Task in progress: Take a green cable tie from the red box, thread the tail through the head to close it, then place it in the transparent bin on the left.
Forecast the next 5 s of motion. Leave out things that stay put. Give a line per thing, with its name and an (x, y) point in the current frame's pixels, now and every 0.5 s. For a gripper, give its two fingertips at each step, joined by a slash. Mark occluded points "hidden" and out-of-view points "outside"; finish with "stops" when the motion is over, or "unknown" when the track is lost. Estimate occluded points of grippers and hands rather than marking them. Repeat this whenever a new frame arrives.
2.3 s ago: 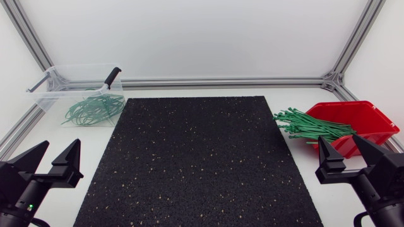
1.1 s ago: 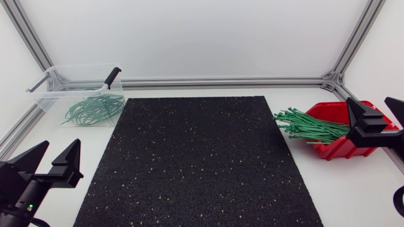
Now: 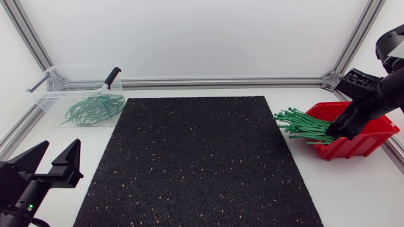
green cable tie: (338, 142) (338, 142) (338, 142) (338, 142) (338, 142) (338, 142) (338, 142) (341, 124) (341, 84) (309, 66) (241, 98)
robot's right gripper: (323, 135)/(340, 118) (327, 154)/(329, 131) (324, 156)/(320, 133) (324, 153)/(319, 137) (319, 152)/(315, 141) (315, 149)/(313, 142) (315, 149)/(314, 149) (315, 130)/(315, 130) (325, 60)/(325, 60) (287, 28)/(287, 28) (218, 61)/(218, 61)

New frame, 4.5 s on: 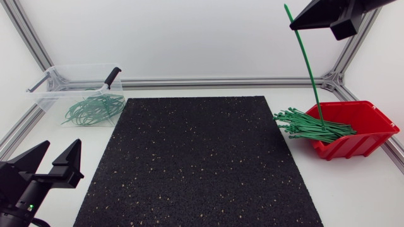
green cable tie: (309, 66) (241, 98) (216, 118) (191, 138) (196, 157) (199, 160) stops
robot's right gripper: (287, 28)/(287, 28) (218, 61)/(218, 61) (198, 78)/(198, 78) (195, 103)/(195, 103) (215, 118)/(221, 122) (221, 114)/(247, 115) (210, 138)/(229, 121) (195, 162)/(203, 136) (190, 192)/(184, 162) (185, 196)/(173, 168) (178, 201)/(167, 182)

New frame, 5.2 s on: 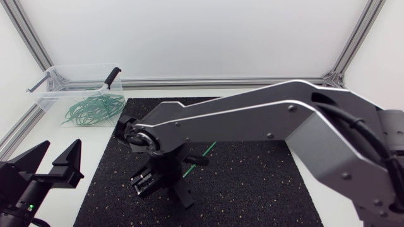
green cable tie: (199, 160) (199, 160) (199, 160) (199, 160) (202, 162) (209, 153) (216, 127) (218, 105) (218, 100) (218, 128) (205, 141)
robot's left gripper: (50, 142)/(84, 141) (50, 142)/(84, 141) (50, 142)/(84, 141) (50, 142)/(84, 141) (50, 142)/(84, 141) (51, 142)/(84, 141) (56, 141)/(88, 142) (75, 138)/(102, 142) (91, 116)/(112, 116) (115, 117)/(133, 121) (139, 119)/(155, 135)
robot's right gripper: (176, 199)/(168, 185) (170, 192)/(166, 187) (171, 194)/(168, 188) (173, 196)/(168, 188) (173, 194)/(170, 189) (174, 183)/(174, 182) (183, 136)/(182, 135) (175, 106)/(175, 104) (182, 84)/(182, 83) (177, 116)/(177, 115) (162, 113)/(162, 112)

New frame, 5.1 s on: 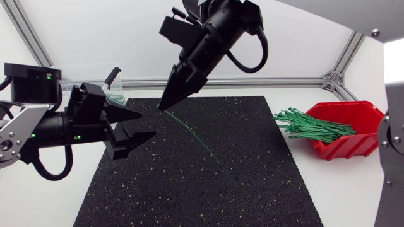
green cable tie: (202, 143) (203, 148) (201, 150) (199, 152) (198, 154) (198, 155) (197, 163) (201, 155) (196, 153) (188, 146) (188, 141)
robot's left gripper: (143, 116)/(157, 135) (162, 107)/(169, 133) (170, 108)/(170, 138) (177, 110)/(176, 139) (178, 120)/(176, 137) (177, 126)/(176, 134) (175, 132)/(175, 134) (175, 133)/(175, 133) (170, 127)/(170, 127) (168, 122)/(168, 122) (166, 117)/(166, 117)
robot's right gripper: (159, 110)/(159, 109) (163, 108)/(163, 107) (162, 106)/(161, 105) (159, 116)/(159, 116) (160, 118)/(159, 117) (160, 118)/(159, 117) (160, 120)/(160, 119) (161, 121)/(160, 120) (176, 119)/(173, 106) (186, 129)/(189, 110) (170, 140)/(176, 123)

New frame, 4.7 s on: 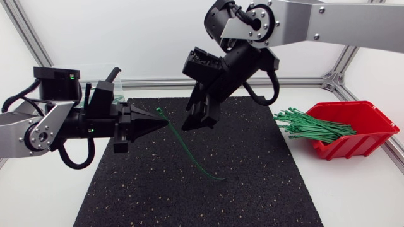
green cable tie: (187, 149) (189, 136) (187, 131) (184, 129) (182, 127) (185, 127) (183, 129) (181, 131) (180, 133) stops
robot's left gripper: (168, 124)/(168, 124) (166, 116)/(166, 116) (167, 110)/(167, 110) (163, 101)/(165, 104) (160, 96)/(164, 101) (161, 87)/(165, 93) (166, 89)/(168, 94) (168, 90)/(168, 94) (171, 89)/(171, 92) (172, 87)/(172, 89) (172, 87)/(172, 88)
robot's right gripper: (180, 132)/(185, 111) (172, 130)/(178, 118) (172, 123)/(173, 121) (169, 123)/(169, 123) (172, 118)/(172, 118) (172, 113)/(172, 113) (172, 112)/(172, 112) (170, 113)/(170, 113) (169, 114)/(169, 114) stops

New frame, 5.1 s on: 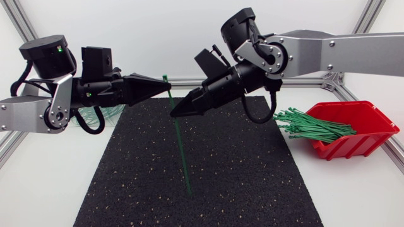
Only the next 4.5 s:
green cable tie: (179, 134) (178, 135) (177, 135) (173, 128) (170, 146) (165, 160) (166, 159) (168, 162) stops
robot's left gripper: (172, 87)/(172, 88) (173, 87)/(173, 88) (174, 88)/(174, 88) (169, 82)/(169, 82) (169, 95)/(169, 95) (170, 111)/(170, 111) (185, 113)/(185, 113) (191, 120)/(191, 120) stops
robot's right gripper: (168, 115)/(168, 115) (168, 116)/(168, 116) (165, 118)/(165, 118) (175, 124)/(183, 117) (185, 136)/(195, 121) (214, 138)/(223, 115) (228, 164)/(228, 132) (223, 171)/(214, 141) (207, 186)/(195, 158) (179, 194)/(163, 169)

